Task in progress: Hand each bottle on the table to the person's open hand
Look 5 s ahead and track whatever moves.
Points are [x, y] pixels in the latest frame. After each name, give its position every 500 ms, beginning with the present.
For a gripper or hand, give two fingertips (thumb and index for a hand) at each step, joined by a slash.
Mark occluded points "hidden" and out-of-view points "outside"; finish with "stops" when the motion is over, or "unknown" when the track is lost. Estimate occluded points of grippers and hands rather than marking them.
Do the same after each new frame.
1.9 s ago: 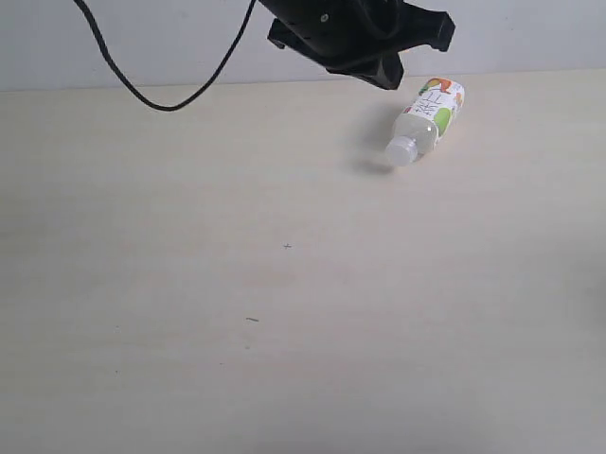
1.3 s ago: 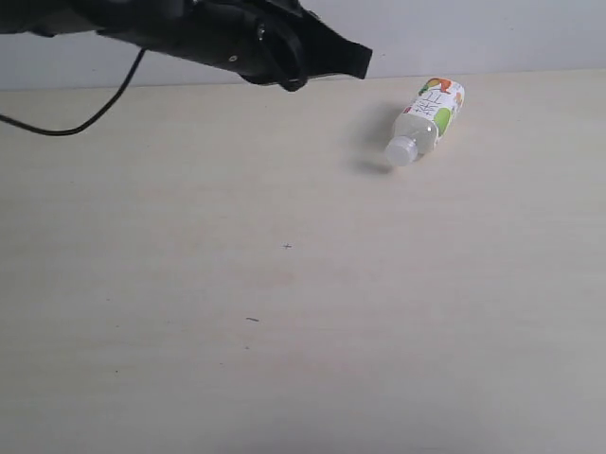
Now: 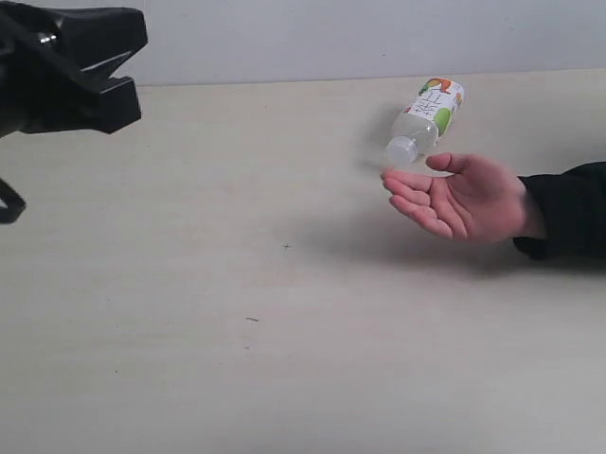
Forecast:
clear bottle with colorful fruit label: [426, 119] [426, 119] [426, 119] [426, 119] [426, 119] [426, 119] [426, 119] [426, 119] [426, 119] [425, 118] [424, 104]
person's hand: [427, 162]/[382, 175] [435, 168]/[388, 182] [437, 168]/[389, 182] [437, 165]/[390, 179] [436, 173]/[391, 191] [433, 182]/[390, 201] [431, 184]/[389, 205] stops
robot's left gripper: [156, 23]/[156, 23] [83, 30]/[83, 30] [130, 67]/[130, 67] [17, 108]/[18, 109] stops
robot's right gripper: outside outside outside outside outside outside [488, 5]/[488, 5] [415, 83]/[452, 99] [405, 82]/[471, 106] [398, 105]/[459, 129] [404, 96]/[442, 114]

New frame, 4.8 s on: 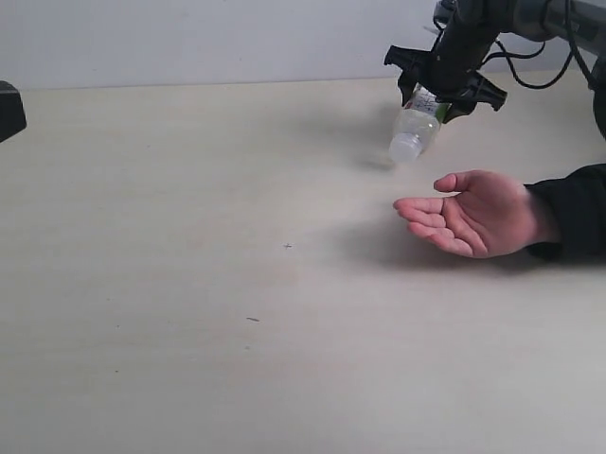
clear bottle with colorful fruit label: [423, 115] [429, 84] [454, 47] [495, 64] [477, 152] [470, 199] [473, 201] [472, 205] [473, 206] [509, 180] hidden
person's hand: [435, 185]/[394, 203] [433, 188]/[392, 206] [432, 187]/[391, 205] [433, 186]/[392, 203] [437, 180]/[396, 194] [440, 176]/[399, 190] [442, 176]/[401, 190] [442, 177]/[401, 191] [445, 177]/[404, 194] [486, 151]/[448, 162] outside
robot's right gripper: [407, 104]/[445, 120] [407, 77]/[450, 88] [426, 15]/[471, 20] [467, 52]/[515, 57] [467, 157]/[517, 162] [423, 170]/[473, 166] [434, 186]/[484, 182] [430, 186]/[489, 178] [426, 166]/[499, 154] [506, 51]/[508, 51] [598, 82]/[599, 82]

